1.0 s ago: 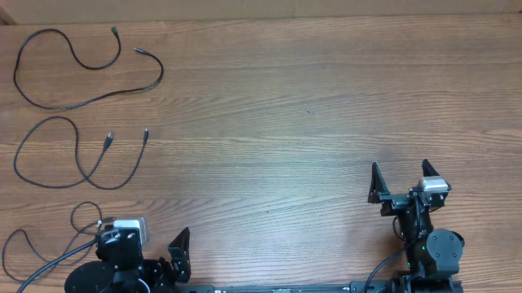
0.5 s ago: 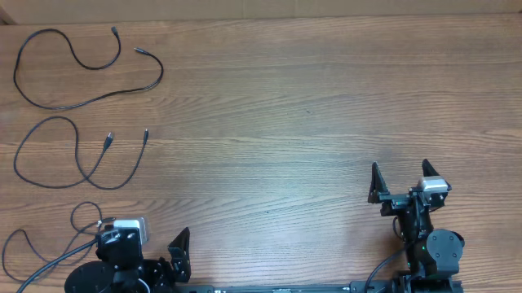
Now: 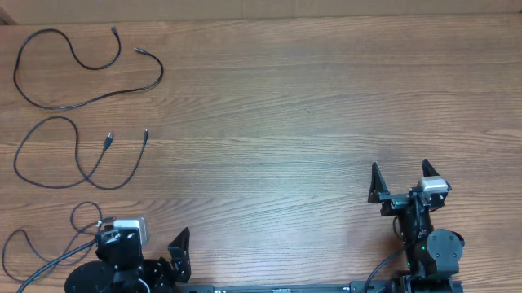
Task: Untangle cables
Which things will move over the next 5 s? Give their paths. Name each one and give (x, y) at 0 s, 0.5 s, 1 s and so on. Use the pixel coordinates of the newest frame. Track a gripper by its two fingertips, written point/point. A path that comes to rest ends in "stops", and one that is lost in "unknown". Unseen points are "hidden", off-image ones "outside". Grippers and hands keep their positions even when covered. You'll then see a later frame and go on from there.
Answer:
robot's left gripper: (139, 230)/(186, 230) (138, 220)/(185, 221) (145, 174)/(191, 181) (138, 162)/(185, 166) (131, 175)/(175, 169) stops

